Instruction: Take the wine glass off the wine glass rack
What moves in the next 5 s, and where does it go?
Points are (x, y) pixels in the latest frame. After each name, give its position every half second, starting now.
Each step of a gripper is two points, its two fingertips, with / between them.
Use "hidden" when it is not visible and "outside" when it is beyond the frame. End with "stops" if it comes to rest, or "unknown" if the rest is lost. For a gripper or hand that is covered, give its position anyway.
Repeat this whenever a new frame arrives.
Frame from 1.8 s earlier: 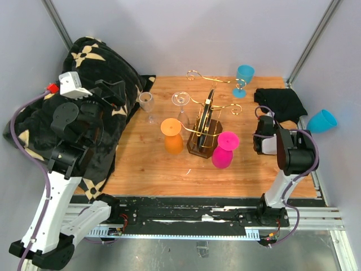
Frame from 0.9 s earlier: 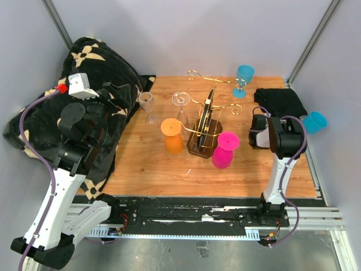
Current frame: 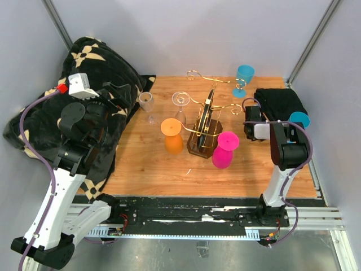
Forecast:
pink plastic goblet: (225, 150) (225, 150) (225, 150) (225, 150) (227, 147) (233, 139) (237, 137) (231, 135) (237, 157) (234, 152) (229, 147)
orange plastic goblet: (173, 135) (173, 135) (173, 135) (173, 135) (173, 135) (174, 136) (179, 139) stops
robot's left gripper: (107, 89)/(128, 84) (103, 87)/(124, 81) (99, 87)/(120, 80) (93, 86)/(115, 77) (97, 89)/(118, 80) (100, 89)/(120, 81) (101, 90)/(121, 82) (102, 90)/(122, 83) (102, 91)/(122, 83) (93, 96)/(113, 88) (91, 97)/(112, 88)
robot's right gripper: (272, 135)/(281, 128) (253, 117)/(271, 112) (250, 91)/(272, 88) (245, 132)/(259, 131) (228, 149)/(237, 150) (233, 143)/(234, 143) (236, 137)/(237, 137) (229, 133)/(229, 133) (233, 169)/(233, 169) (222, 171)/(222, 171) (217, 168)/(218, 168)

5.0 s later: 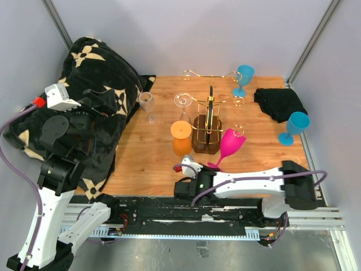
pink plastic goblet: (229, 147) (230, 154) (229, 158) (228, 160) (223, 160) (218, 160) (217, 163) stops
robot's left gripper: (91, 97)/(112, 88) (90, 97)/(111, 89) (91, 97)/(112, 90) (93, 98)/(115, 90) (92, 98)/(114, 91) (90, 98)/(113, 91) (99, 97)/(121, 92) (120, 97)/(134, 94) (152, 118)/(165, 116) (163, 129)/(174, 128) (172, 131)/(177, 131)
robot's right gripper: (218, 168)/(218, 168) (218, 175)/(218, 175) (215, 178)/(215, 178) (219, 178)/(219, 178) (216, 178)/(217, 177) (208, 182)/(211, 174) (172, 218)/(176, 208) (192, 158)/(196, 149) (225, 108)/(235, 106) (231, 110)/(240, 109) (235, 109)/(244, 108)

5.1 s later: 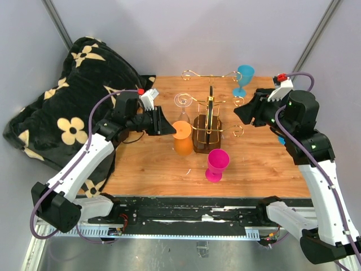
orange plastic goblet: (182, 138) (178, 129) (181, 125) (181, 116) (176, 107) (177, 101) (178, 102) (181, 98) (179, 110) (144, 122) (134, 125)
clear champagne flute: (184, 113) (185, 111) (188, 109) (190, 101) (189, 95) (191, 91) stops
gold wire glass rack with wooden base: (209, 115) (209, 115) (211, 113) (214, 108) (213, 106) stops
robot's left gripper: (173, 131)/(176, 131) (176, 131)/(176, 131) (183, 121)/(183, 121) (183, 111)/(183, 111) (168, 101)/(168, 101) (177, 101)/(177, 101) (173, 99)/(173, 99) (175, 92)/(175, 92) (173, 108)/(173, 108) (153, 124)/(153, 124) (150, 140)/(150, 140)
robot's right gripper: (235, 109)/(244, 108) (236, 109)/(245, 109) (235, 110)/(244, 109) (236, 109)/(245, 109) (236, 109)/(246, 108) (236, 109)/(245, 109) (233, 111)/(243, 110) (234, 111)/(243, 110) (232, 111)/(241, 111) (221, 95)/(230, 95) (220, 92)/(229, 92)

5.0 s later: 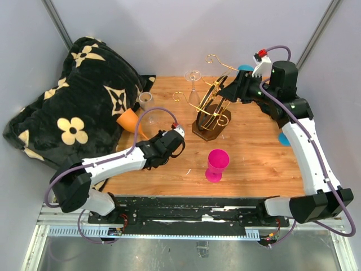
orange plastic goblet: (134, 125) (136, 128) (137, 133) (141, 135) (147, 137) (147, 137) (147, 137) hidden (147, 137) stops
clear champagne flute: (193, 90) (193, 90) (192, 90) (192, 90) (193, 90) (192, 90) (193, 90) (193, 90) (193, 89) (195, 85) (198, 82)
robot's left gripper: (151, 140)/(151, 140) (153, 144)/(153, 144) (155, 146)/(155, 146) (152, 148)/(154, 149) (157, 145)/(163, 150) (169, 145)/(179, 152) (175, 140)/(187, 148) (170, 128)/(184, 137) (163, 121)/(179, 130) (157, 119)/(174, 128) (156, 120)/(174, 128)
robot's right gripper: (220, 92)/(229, 92) (222, 90)/(231, 90) (224, 89)/(233, 90) (225, 89)/(234, 89) (225, 89)/(234, 89) (223, 71)/(232, 71) (205, 69)/(211, 70) (195, 74)/(201, 75) (195, 75)/(201, 76) (193, 78)/(195, 78) (192, 75)/(193, 75)

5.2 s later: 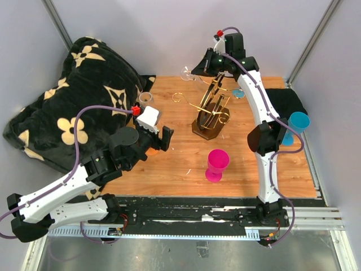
clear champagne flute: (198, 81) (202, 81) (205, 80) (209, 77) (212, 74) (194, 81) (189, 81) (188, 80) (185, 80) (174, 78) (168, 81)
robot's left gripper: (156, 120)/(173, 129) (156, 120)/(174, 129) (156, 119)/(173, 127) (155, 119)/(173, 127) (154, 118)/(172, 127) (144, 103)/(163, 109) (136, 79)/(155, 82) (134, 64)/(153, 63) (145, 61)/(163, 62) (153, 65)/(169, 66) (156, 59)/(171, 60)
robot's right gripper: (192, 73)/(192, 73) (195, 70)/(195, 70) (203, 70)/(203, 70) (203, 64)/(203, 64) (208, 66)/(208, 66) (193, 73)/(194, 73) (195, 72)/(196, 71) (182, 112)/(182, 112) (181, 114)/(181, 114) (173, 111)/(173, 110) (169, 115)/(169, 114)

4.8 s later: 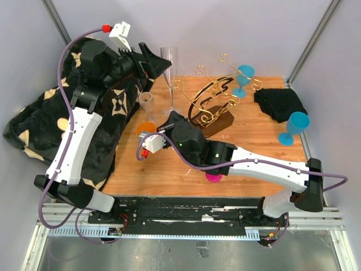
pink plastic goblet: (217, 165) (217, 165) (217, 165) (218, 165) (219, 167) (220, 167) (220, 168) (220, 169) (223, 177) (224, 181) (224, 181)
clear champagne flute: (171, 79) (167, 83) (171, 90) (179, 114) (189, 153) hidden hidden hidden hidden hidden hidden
robot's left gripper: (155, 60)/(170, 62) (161, 60)/(174, 61) (169, 66)/(180, 69) (175, 100)/(186, 107) (178, 112)/(188, 118) (156, 101)/(170, 103) (109, 96)/(124, 89) stops
robot's right gripper: (171, 113)/(171, 112) (168, 117)/(168, 116) (173, 123)/(173, 109) (227, 100)/(247, 87) (235, 97)/(257, 86) (204, 125)/(221, 110) (192, 178)/(196, 158) (186, 187)/(186, 168) (184, 186)/(183, 174) (176, 165)/(176, 153) (169, 148)/(176, 136)

